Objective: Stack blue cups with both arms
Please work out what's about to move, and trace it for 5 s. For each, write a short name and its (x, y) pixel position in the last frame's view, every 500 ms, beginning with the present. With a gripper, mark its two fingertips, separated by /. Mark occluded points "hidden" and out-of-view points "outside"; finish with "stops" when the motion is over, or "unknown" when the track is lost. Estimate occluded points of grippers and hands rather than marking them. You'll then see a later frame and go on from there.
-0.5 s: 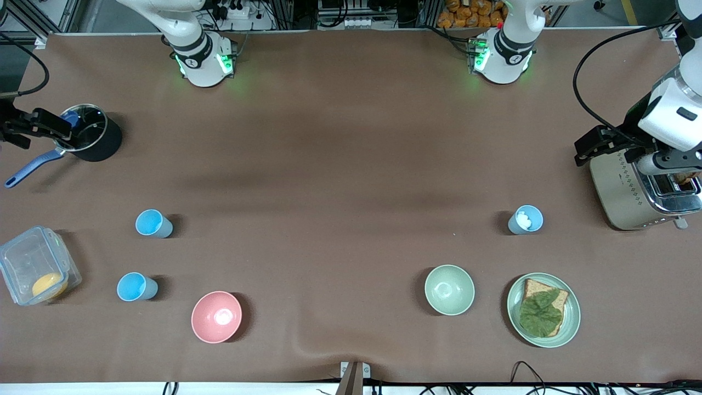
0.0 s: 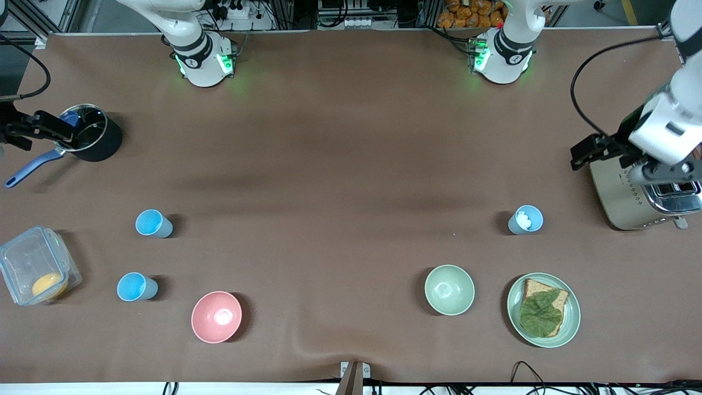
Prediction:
blue cup with white contents: (525, 219) (525, 219) (525, 219) (516, 223) (505, 227) (428, 216) (354, 200) (331, 192) stops
robot's left gripper: (574, 167)/(619, 165) (541, 209)/(576, 207) (534, 218)/(565, 217) (527, 220)/(548, 219) (527, 225)/(528, 225) (442, 220)/(443, 220) (357, 196)/(358, 196) (339, 190)/(343, 189) (330, 183)/(357, 175) (456, 190)/(496, 181) (557, 182)/(602, 173)
robot's right gripper: (32, 146)/(76, 145) (30, 147)/(74, 145) (31, 148)/(75, 146) (35, 151)/(78, 149) (29, 151)/(73, 149) (45, 147)/(86, 147) (74, 188)/(109, 189) (109, 198)/(139, 199) (113, 202)/(143, 203) (117, 214)/(146, 215) (127, 221)/(150, 222)

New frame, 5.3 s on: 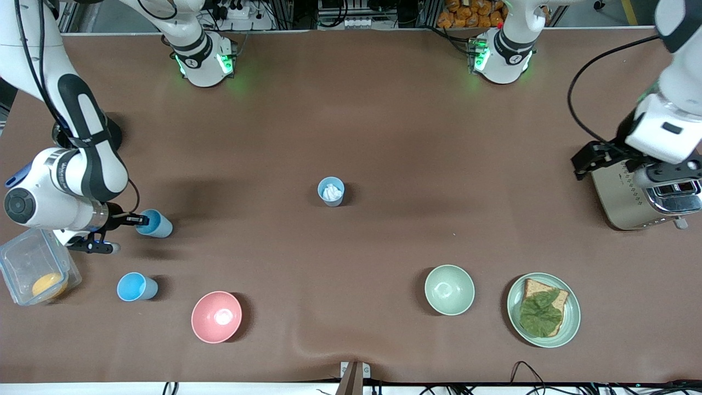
empty blue cup: (154, 224) (181, 215) (209, 206) (253, 200) (303, 194) (320, 187) (328, 184) stops
robot's left gripper: (577, 177)/(623, 170) (592, 169)/(639, 160) (593, 164)/(641, 155) (587, 163)/(635, 155) (582, 163)/(629, 155) (578, 164)/(624, 156) (576, 165)/(622, 158) (574, 166)/(620, 159) stops
robot's right gripper: (136, 220)/(147, 221) (139, 215)/(140, 215) (181, 203)/(183, 203) (244, 194)/(245, 195) (295, 189)/(296, 190) (313, 181)/(314, 181) (320, 176)/(321, 177) (319, 177)/(320, 178) (319, 178)/(320, 179) (312, 177)/(324, 186) (236, 179)/(262, 195)

